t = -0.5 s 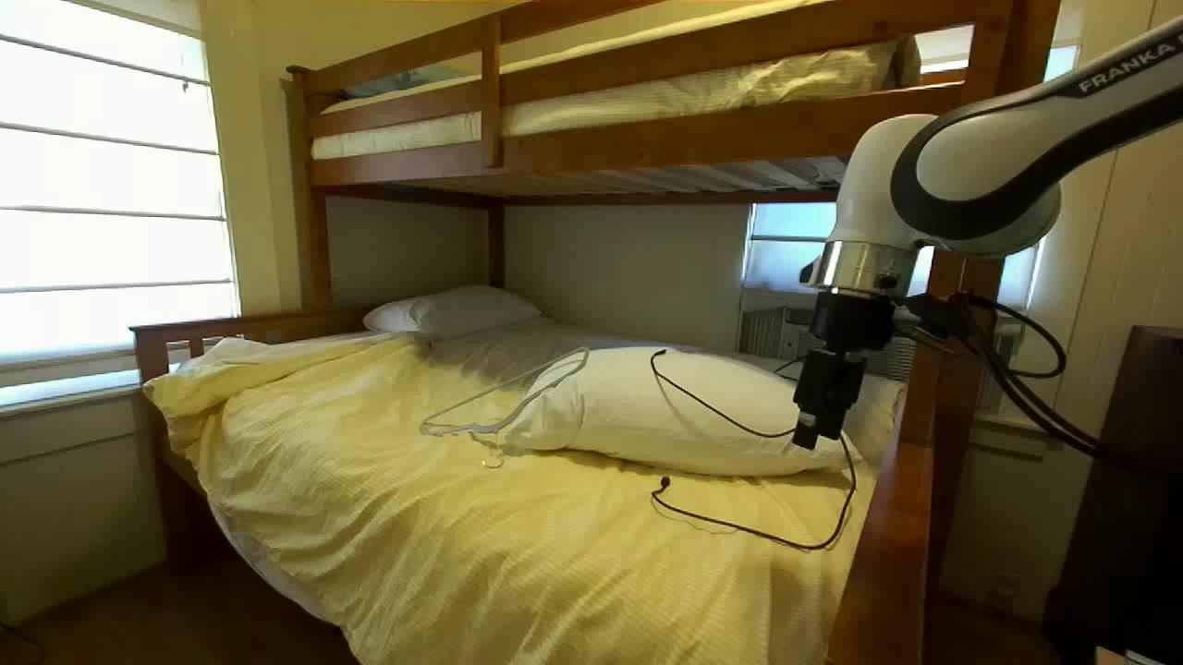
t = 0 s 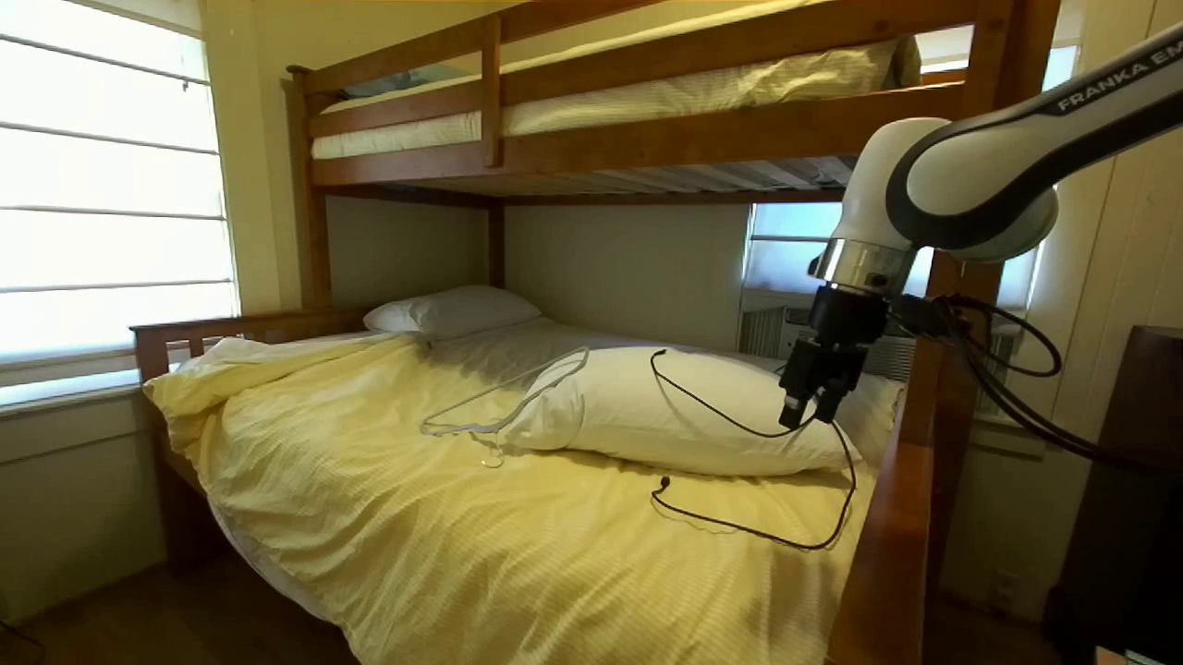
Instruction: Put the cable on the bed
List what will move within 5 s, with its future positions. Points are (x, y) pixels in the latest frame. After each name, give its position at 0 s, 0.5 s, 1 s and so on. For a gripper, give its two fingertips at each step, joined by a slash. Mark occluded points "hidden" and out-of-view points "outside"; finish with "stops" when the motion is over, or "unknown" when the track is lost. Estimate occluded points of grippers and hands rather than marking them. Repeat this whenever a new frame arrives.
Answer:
black cable: (765, 456) (765, 456) (765, 456) (765, 456) (765, 456) (765, 456) (765, 456) (754, 453) (747, 471) (737, 525) (734, 550)
gripper: (822, 421)/(789, 427) (832, 391)/(787, 389) (834, 390)/(787, 387) (841, 391)/(790, 379) (851, 402)/(802, 384) (844, 411)/(804, 396) (827, 417)/(812, 411) (799, 391)/(795, 389) (776, 402)/(770, 402) (741, 453)/(736, 454) (756, 502)/(752, 503)

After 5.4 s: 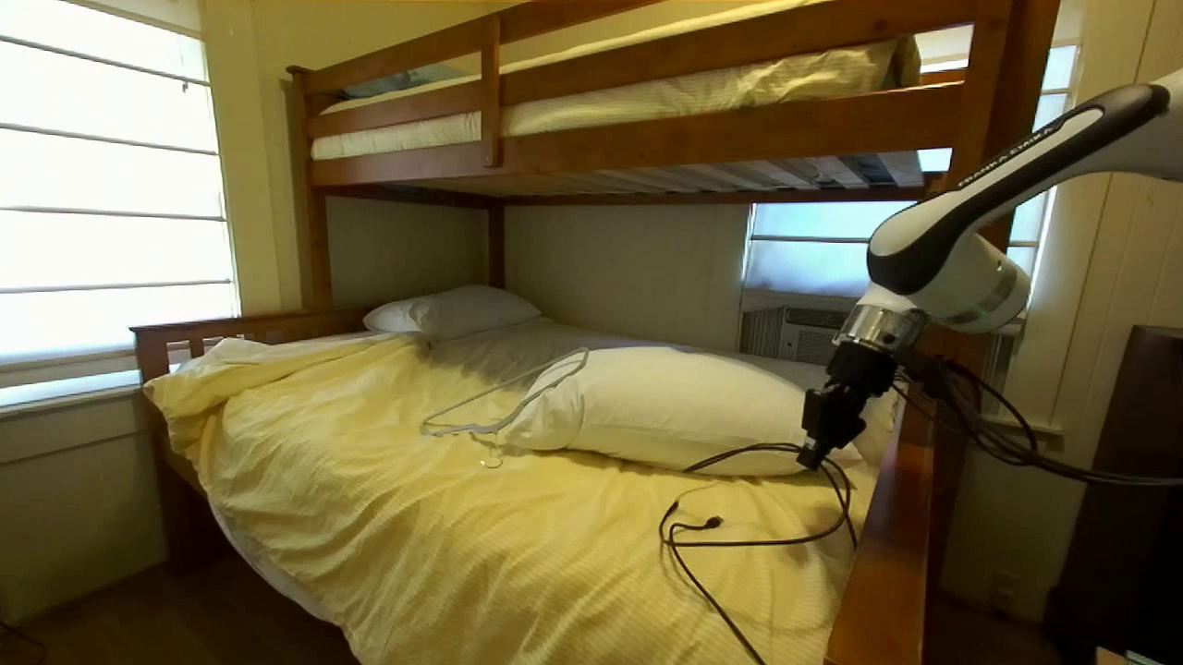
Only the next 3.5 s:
black cable: (760, 538) (763, 519) (762, 522) (754, 535) (744, 549) (737, 558) stops
gripper: (807, 469)/(804, 468) (803, 443)/(801, 439) (809, 449)/(806, 445) (784, 481)/(781, 477) (758, 500)/(754, 496) (744, 511)/(740, 509) (741, 482)/(720, 475) (741, 400)/(713, 395)

